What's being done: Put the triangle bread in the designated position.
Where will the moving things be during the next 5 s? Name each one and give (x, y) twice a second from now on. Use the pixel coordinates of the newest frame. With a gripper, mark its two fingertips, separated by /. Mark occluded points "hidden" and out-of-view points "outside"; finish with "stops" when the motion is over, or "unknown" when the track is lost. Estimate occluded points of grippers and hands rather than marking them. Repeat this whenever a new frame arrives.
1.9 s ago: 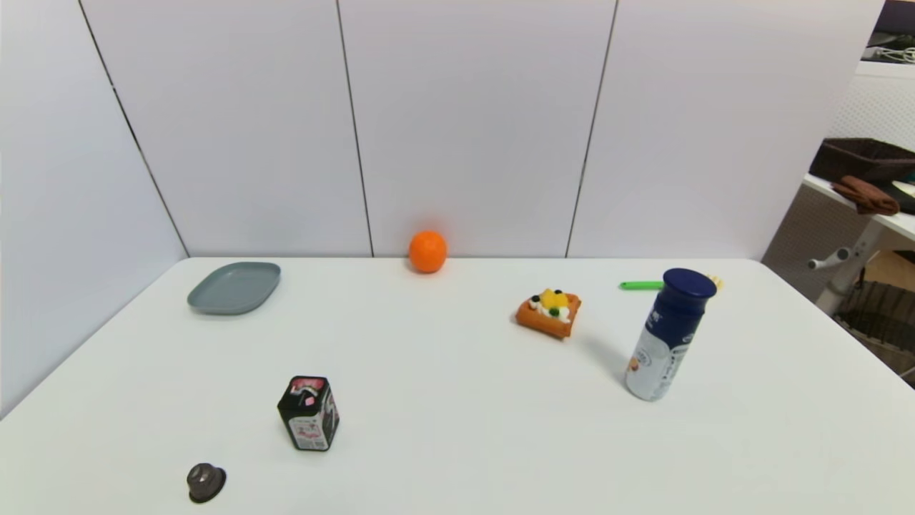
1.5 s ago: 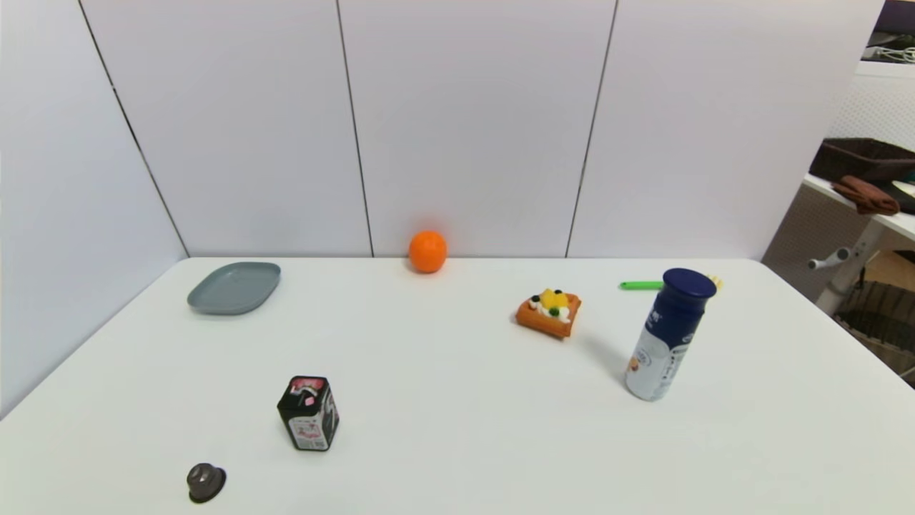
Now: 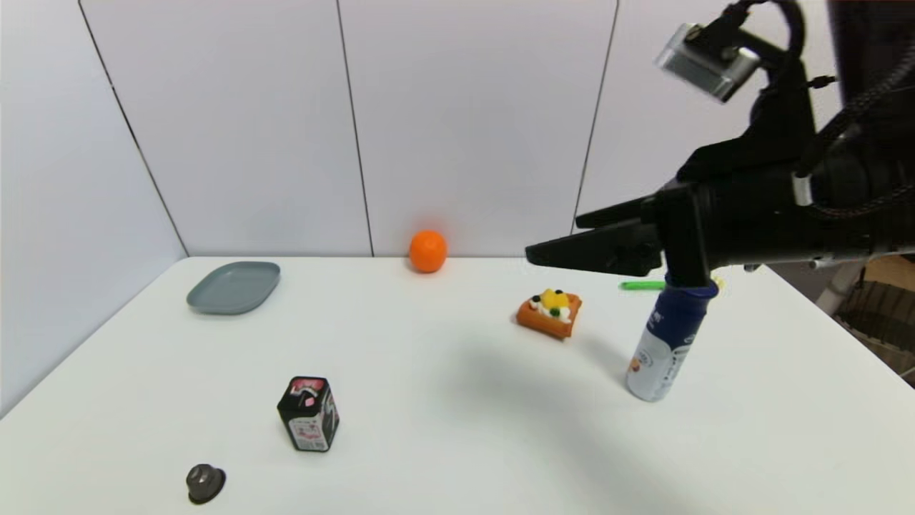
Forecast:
robot's right gripper: (528, 266)/(577, 230) (444, 311)/(541, 301) (443, 329)/(535, 342) (474, 319)/(555, 335) (479, 299)/(555, 315) (490, 297)/(558, 314) (511, 285)/(573, 303) (518, 281)/(578, 297) (514, 285)/(574, 301) (528, 300)/(565, 313) (535, 315)/(563, 325)

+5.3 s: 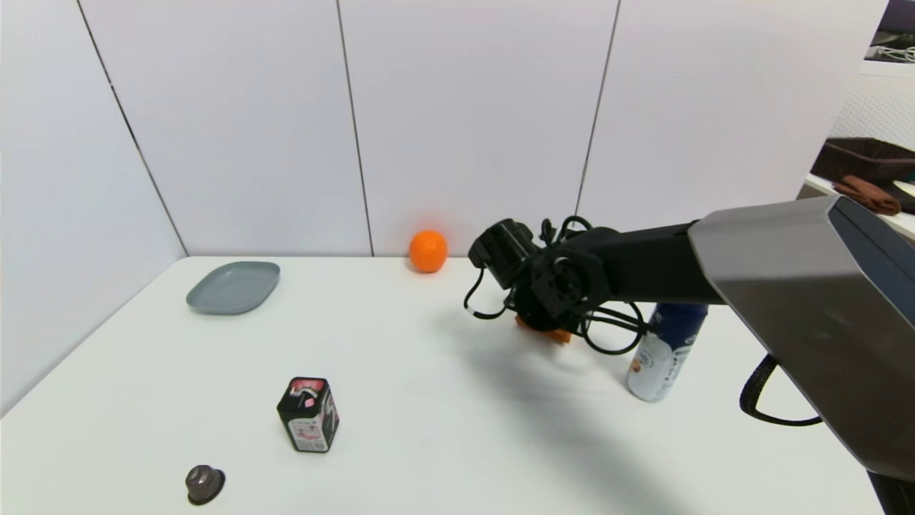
robot's right gripper: (535, 312)/(564, 322) (531, 299)/(558, 309) (538, 289)/(540, 290) (541, 286)/(543, 286) (534, 287)/(548, 291) (523, 295)/(572, 309) (526, 300)/(585, 320) (520, 314)/(581, 337) (519, 322)/(567, 340) (525, 328)/(561, 342) (527, 321)/(563, 334)

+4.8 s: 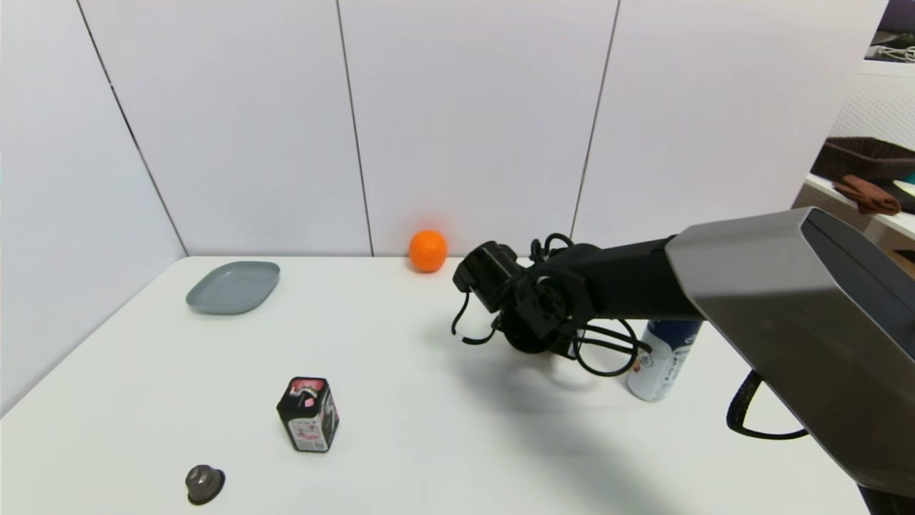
triangle bread with fruit topping: hidden (546, 318) (580, 351) (617, 387) (658, 422) (697, 434) (702, 428) (699, 446) (693, 448) (692, 454) (695, 462)
robot's right gripper: (526, 326)/(562, 339) (531, 319)/(569, 330) (527, 346)/(569, 355) (555, 385)/(602, 383) (642, 448)/(682, 424) (688, 465)/(711, 427) (699, 458)/(711, 415) (697, 482)/(704, 435) (689, 482)/(696, 438) (685, 488)/(697, 431) (687, 482)/(703, 415)

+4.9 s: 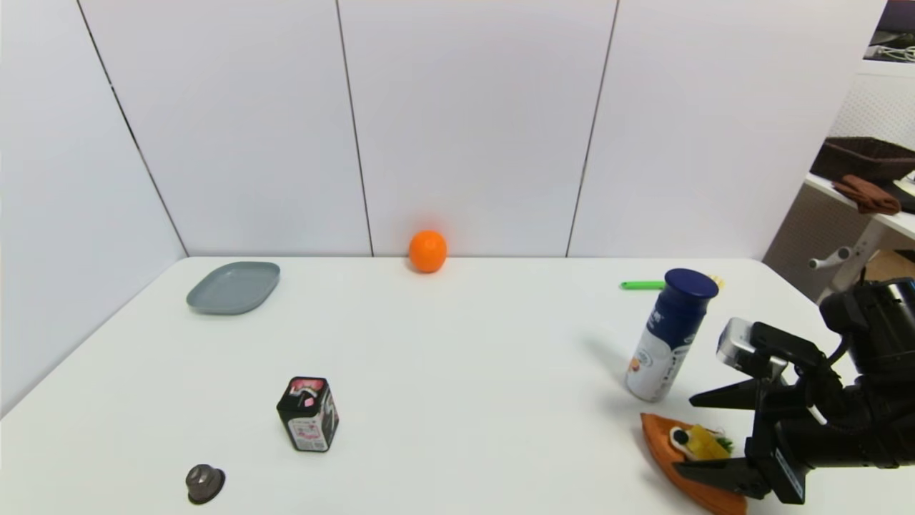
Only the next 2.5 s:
robot's right gripper: (685, 485)/(700, 419) (741, 474)/(780, 415) (837, 458)/(904, 419) outside outside outside

